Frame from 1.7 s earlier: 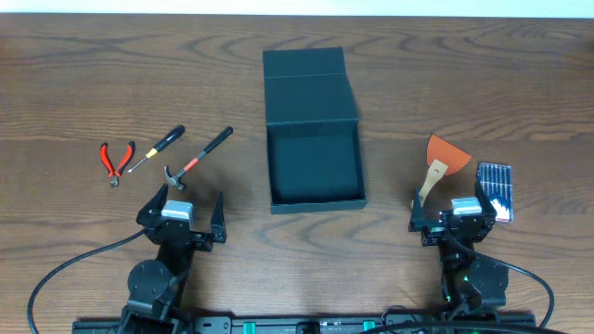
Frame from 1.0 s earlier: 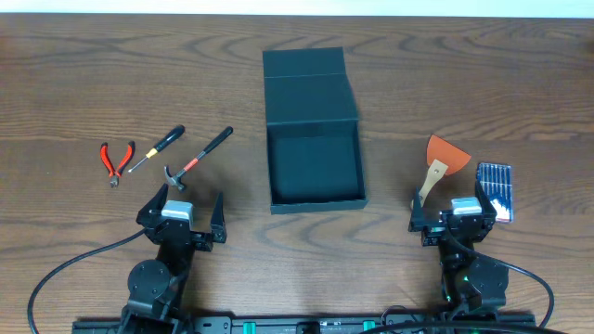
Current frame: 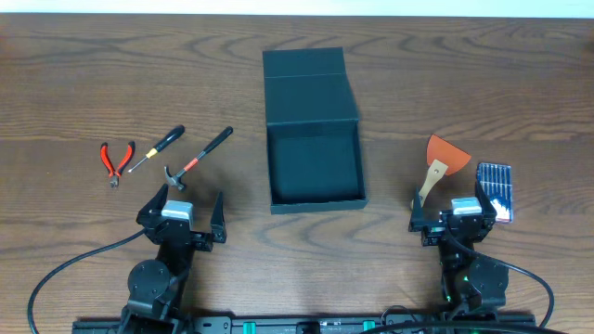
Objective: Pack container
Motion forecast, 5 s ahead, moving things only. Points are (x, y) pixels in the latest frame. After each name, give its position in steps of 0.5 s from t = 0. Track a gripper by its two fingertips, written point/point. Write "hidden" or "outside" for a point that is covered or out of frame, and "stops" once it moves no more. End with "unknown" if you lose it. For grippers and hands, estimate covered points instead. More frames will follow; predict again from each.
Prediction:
robot's left gripper: (170, 186)/(220, 194) (172, 196)/(220, 201) (174, 195)/(223, 200) (187, 200)/(234, 207) (182, 201)/(230, 207) (173, 200)/(222, 204) stops
robot's right gripper: (417, 189)/(469, 183) (419, 188)/(469, 187) (443, 201)/(501, 207) (477, 173)/(539, 189) (518, 153)/(574, 169) (506, 155)/(557, 165) (479, 179)/(524, 187) (469, 184)/(511, 192) (468, 182)/(510, 190) (467, 184)/(509, 192) (476, 187)/(502, 192)

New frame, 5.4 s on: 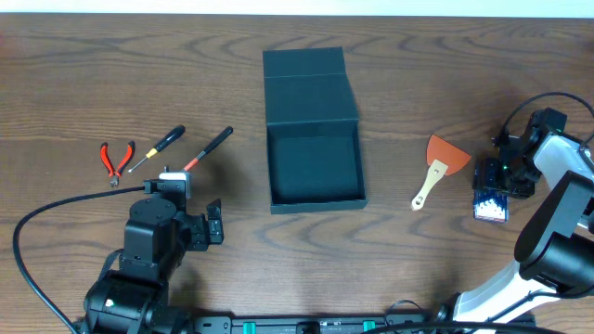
blue precision screwdriver set case: (491, 192) (498, 185) (504, 179) (450, 169) (355, 158) (331, 160) (324, 166) (318, 171) stops
robot's right gripper: (477, 187)/(501, 191) (477, 186)/(502, 192) (486, 176)/(512, 182) (451, 126)/(481, 122) (335, 154)/(352, 128) (300, 172)/(304, 146) (307, 177)/(311, 154) (311, 183)/(316, 161) (310, 188)/(317, 159) (305, 154)/(325, 115) (444, 89)/(496, 113)

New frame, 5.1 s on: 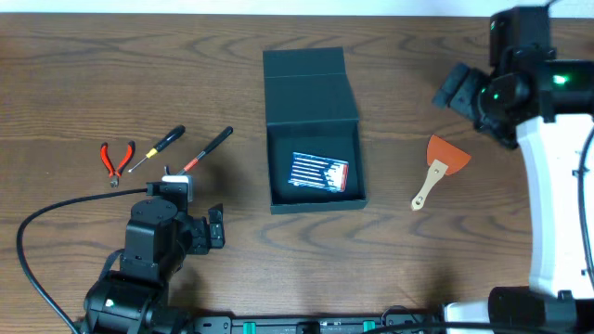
orange scraper with wooden handle: (441, 169) (441, 169) (441, 169) (441, 169) (442, 170) (442, 170) (444, 170) (445, 169) (447, 167) (449, 156) (448, 140)
robot's right gripper: (443, 100)/(489, 130) (418, 146)/(449, 179) (413, 162)/(443, 194) (422, 161)/(451, 192) (419, 167)/(448, 196) (427, 172)/(444, 189) (432, 177)/(438, 182) (432, 178)/(435, 181) (432, 177)/(435, 179) (431, 173)/(433, 175) (441, 150)/(443, 151)

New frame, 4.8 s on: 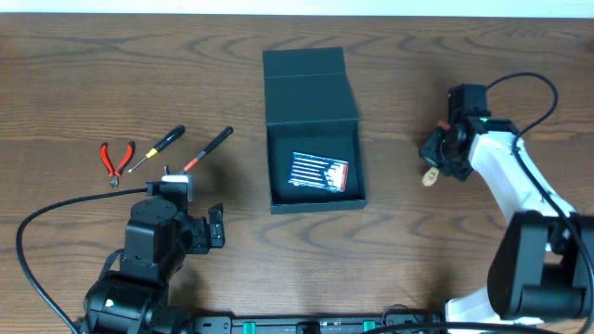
orange scraper with wooden handle: (450, 148) (445, 128) (351, 117) (315, 148) (311, 164) stops
robot's left gripper: (172, 204)/(221, 207) (172, 204)/(221, 207) (172, 204)/(221, 207) (172, 204)/(221, 207) (172, 204)/(221, 207) (172, 204)/(221, 207) (173, 204)/(222, 206) (152, 171)/(206, 165) (152, 179)/(195, 160) (163, 179)/(205, 172) (162, 185)/(203, 178)
robot's right gripper: (437, 159)/(439, 160) (437, 139)/(439, 140) (364, 130)/(365, 128) (331, 160)/(331, 158) (323, 168)/(323, 166) (318, 178)/(323, 162) (316, 171)/(323, 153) (397, 49)/(449, 32) (459, 58)/(512, 60) (456, 58)/(508, 61) (456, 59)/(507, 61)

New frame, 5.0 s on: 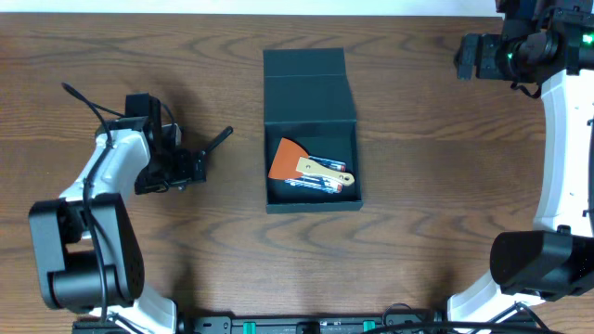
robot's left gripper: (162, 185)/(203, 178) (162, 188)/(202, 182) (157, 189)/(198, 182) (161, 183)/(192, 177) (167, 180)/(185, 176) (172, 179)/(182, 177) stops

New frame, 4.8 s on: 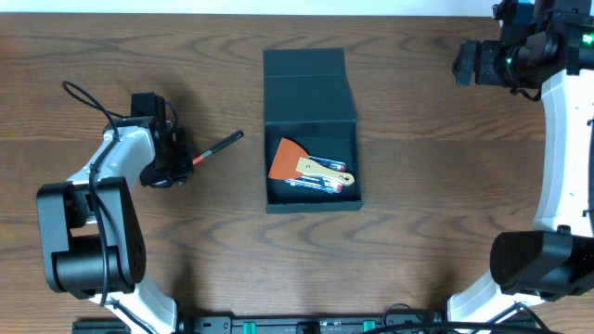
blue precision screwdriver set case: (316, 173) (316, 173) (316, 173) (316, 173) (316, 173) (311, 175) (307, 176) stops
orange scraper with wooden handle: (309, 165) (309, 165) (309, 165) (309, 165) (309, 165) (304, 164) (298, 163) (296, 163) stops
small hammer with red and black handle: (203, 156) (203, 157) (198, 149) (248, 132) (315, 139) (308, 144) (302, 149) (299, 150) stops
robot's left gripper: (175, 178)/(181, 177) (176, 178)/(180, 177) (168, 179)/(172, 178) (201, 149)/(205, 148) (271, 143)/(275, 145) (274, 155)/(278, 156) (265, 152)/(290, 161) (262, 152)/(292, 163) (199, 128)/(250, 138) (130, 127)/(163, 90) (163, 142)/(176, 101)

